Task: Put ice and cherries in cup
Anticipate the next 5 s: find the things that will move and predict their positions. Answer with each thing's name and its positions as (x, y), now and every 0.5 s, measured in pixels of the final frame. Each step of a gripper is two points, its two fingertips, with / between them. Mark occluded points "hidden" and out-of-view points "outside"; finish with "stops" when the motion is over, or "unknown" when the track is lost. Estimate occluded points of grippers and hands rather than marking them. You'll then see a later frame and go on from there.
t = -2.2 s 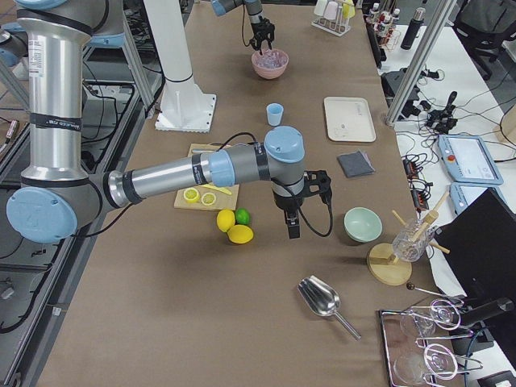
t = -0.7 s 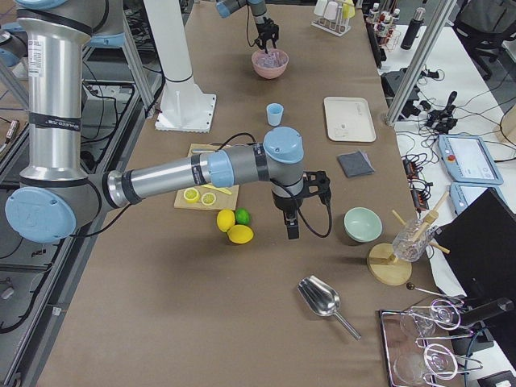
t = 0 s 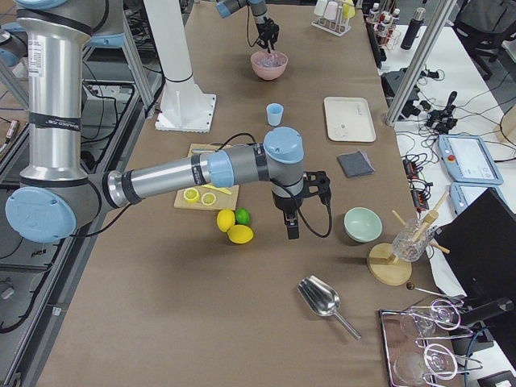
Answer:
clear ice cube: (271, 54) (272, 51) (275, 51) (279, 64) (279, 76) (278, 87) (276, 98) hidden hidden hidden hidden
robot's left gripper: (273, 52)/(269, 54) (273, 52)/(269, 54) (276, 50)/(273, 52) (281, 64)/(279, 66) (277, 80)/(276, 81) (277, 94)/(276, 95) (276, 100)/(275, 102) (276, 100)/(274, 103) (275, 94)/(269, 98) (276, 74)/(271, 80) (284, 31)/(279, 42)
robot's right gripper: (289, 211)/(293, 237) (288, 211)/(293, 237) (289, 211)/(293, 237) (289, 211)/(294, 237) (289, 210)/(294, 236) (290, 211)/(294, 237) (291, 211)/(295, 237) (291, 210)/(295, 236) (291, 206)/(295, 232) (296, 190)/(301, 215) (305, 167)/(308, 191)

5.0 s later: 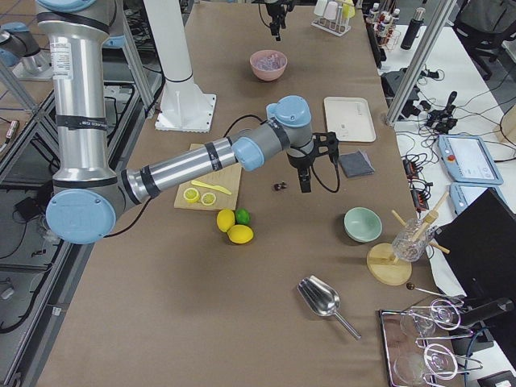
dark red cherries: (280, 186) (280, 186) (280, 186) (280, 186) (280, 186) (280, 186) (280, 186) (282, 177) (289, 150) (290, 126) (281, 106)
robot's left gripper: (283, 32)/(278, 43) outside/(284, 8) outside outside stops
robot's right gripper: (305, 168)/(307, 191) (306, 153)/(308, 173) (298, 148)/(298, 164) (284, 155)/(286, 170) (278, 171)/(282, 184) (282, 179)/(286, 188) (284, 180)/(287, 188) (285, 184)/(285, 185) (291, 161)/(291, 161) (296, 116)/(296, 116) (282, 95)/(282, 95)

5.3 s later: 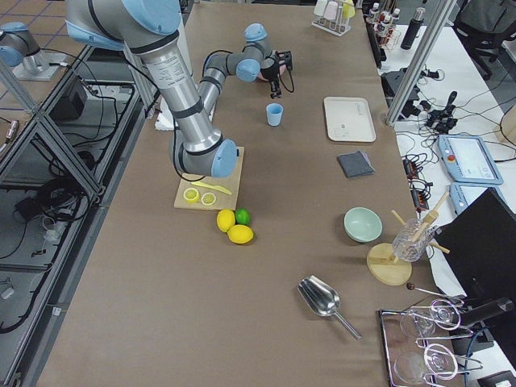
robot's right gripper: (279, 95)/(279, 95) (279, 100)/(279, 102) (272, 102)/(273, 113) (280, 110)/(280, 122) (297, 132)/(303, 147) (291, 187)/(303, 206) (255, 237)/(260, 263) (247, 250)/(250, 279) stops

